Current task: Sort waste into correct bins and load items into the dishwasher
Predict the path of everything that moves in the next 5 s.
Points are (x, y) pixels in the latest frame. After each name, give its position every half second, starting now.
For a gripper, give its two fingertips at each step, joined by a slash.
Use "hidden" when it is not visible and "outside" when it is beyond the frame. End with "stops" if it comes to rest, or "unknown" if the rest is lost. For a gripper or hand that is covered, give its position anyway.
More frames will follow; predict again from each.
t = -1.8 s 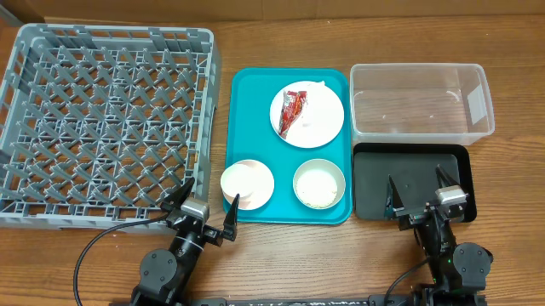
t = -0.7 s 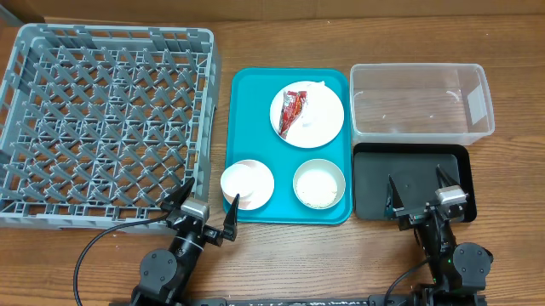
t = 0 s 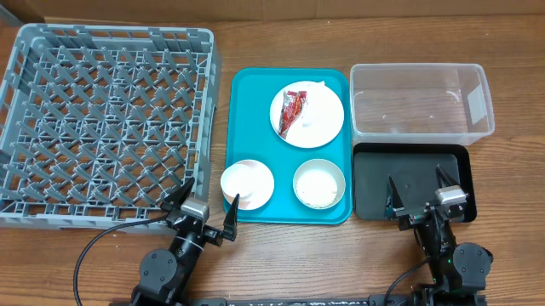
white cup: (238, 180) (238, 180) (238, 180) (238, 180) (238, 180) (238, 180) (238, 181) (239, 182) (265, 147) (305, 108) (305, 105)
robot's left gripper: (194, 179)/(237, 194) (188, 172)/(233, 187) (166, 136)/(221, 152) (210, 101)/(259, 116) (217, 119)/(260, 130) (137, 99)/(183, 92) (133, 113)/(180, 103) (130, 113)/(179, 103) (130, 113)/(179, 103) (184, 98)/(227, 102) (245, 86)/(245, 70)
robot's right gripper: (389, 176)/(435, 167) (377, 183)/(419, 168) (384, 183)/(427, 163) (375, 146)/(405, 127) (350, 148)/(385, 159) (255, 174)/(286, 172) (254, 181)/(267, 180) (253, 181)/(267, 180) (267, 179)/(267, 179) (328, 105)/(328, 105) (339, 105)/(339, 105)

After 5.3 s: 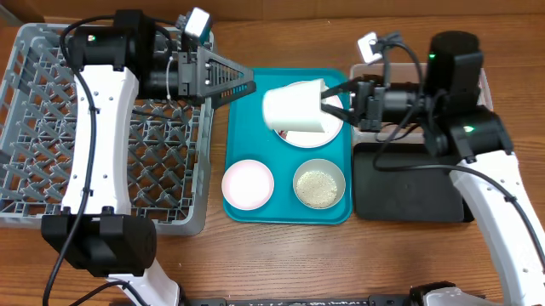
white cup: (295, 106) (267, 98) (280, 83) (286, 88) (284, 89) (285, 87) (265, 92) (156, 122) (140, 182) (143, 187) (139, 181)
robot's left gripper: (256, 85)/(253, 73) (279, 94)/(277, 87) (283, 97)/(281, 89) (282, 96)/(280, 88) (281, 96)/(279, 87) (281, 96)/(280, 88) (274, 95)/(274, 88) (140, 132)/(167, 118) (125, 186)/(152, 172) (135, 198)/(160, 184) (128, 194)/(157, 177)
robot's right gripper: (313, 101)/(313, 101) (284, 90)/(284, 90) (298, 79)/(298, 79) (303, 85)/(303, 85) (302, 85)/(302, 85) (302, 83)/(302, 83) (317, 81)/(324, 83) (319, 125)/(353, 143) (313, 134)/(349, 149) (316, 136)/(353, 152) (316, 137)/(354, 152)

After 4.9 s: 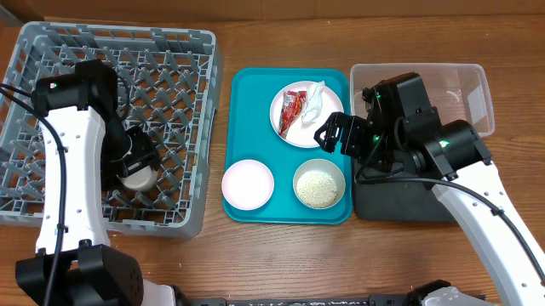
white cup: (138, 175) (144, 202) (149, 204) stops
red wrapper: (291, 111) (291, 111) (291, 111) (291, 111) (291, 111) (291, 111) (291, 113) (312, 69) (370, 101) hidden hidden
robot's left gripper: (126, 187)/(155, 171) (126, 213)/(156, 193) (117, 162)/(150, 139) (144, 93)/(183, 90) (163, 66)/(205, 74) (145, 74)/(204, 103) (153, 79)/(208, 104) (160, 71)/(212, 90) (170, 81)/(216, 93) (104, 132)/(170, 140) (97, 128)/(163, 132)
robot's right gripper: (316, 137)/(354, 152) (317, 138)/(355, 153) (314, 130)/(351, 143) (250, 169)/(290, 164) (272, 121)/(308, 121) (276, 113)/(298, 118) (285, 129)/(290, 130) (303, 107)/(304, 107) (380, 114)/(381, 114) (313, 105)/(339, 109) (296, 105)/(322, 108)

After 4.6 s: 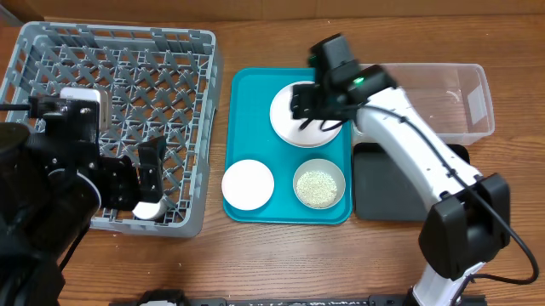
grey bowl: (318, 184) (318, 184) (318, 184) (318, 184) (318, 184) (318, 184) (320, 185) (331, 189) (360, 177) (379, 177) (382, 172)
white rice: (317, 188) (317, 188) (317, 188) (317, 188) (317, 188) (317, 188) (318, 189) (329, 192) (359, 182) (384, 185) (391, 188)
robot's left gripper: (97, 134)/(164, 140) (98, 127)/(164, 131) (105, 118)/(168, 121) (116, 110)/(174, 112) (132, 108)/(186, 105) (105, 96)/(169, 97) stops
robot's right gripper: (292, 107)/(320, 108) (300, 113)/(320, 116) (320, 112)/(320, 112) (375, 103)/(390, 108) (328, 126)/(353, 129) (295, 191)/(307, 191) (294, 194)/(300, 194) (301, 191)/(301, 191) (323, 171)/(323, 171) (368, 164)/(368, 164) (377, 171)/(378, 171)

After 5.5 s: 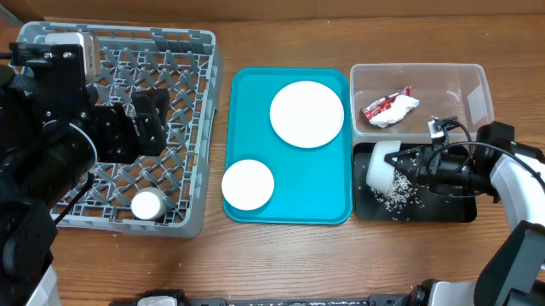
grey bowl: (382, 166) (400, 158) (402, 157) (398, 159) (382, 175) hidden hidden hidden (319, 175) stops
white rice: (394, 190) (398, 191) (407, 189) stops
robot's right gripper: (386, 159)/(386, 159) (415, 149)/(415, 150) (410, 149)/(410, 149) (407, 147)/(407, 147) (376, 176)/(376, 176) (326, 179)/(326, 179) (295, 189)/(313, 183) (280, 134)/(327, 121) (372, 134)/(433, 127) (454, 134)/(518, 142) (410, 164)/(460, 163)

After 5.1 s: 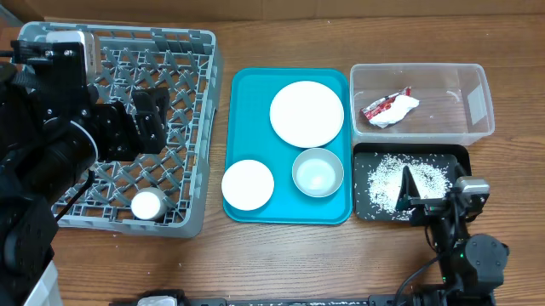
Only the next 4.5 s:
robot's left gripper: (102, 95)/(167, 94) (102, 95)/(167, 94) (102, 95)/(167, 94) (145, 82)/(201, 87) (260, 123)/(289, 126) (240, 152)/(264, 154) (253, 139)/(284, 140) (252, 142)/(275, 142) (267, 165)/(293, 168) (278, 171)/(298, 173)
robot's right gripper: (406, 167)/(454, 166) (398, 172)/(443, 170) stops

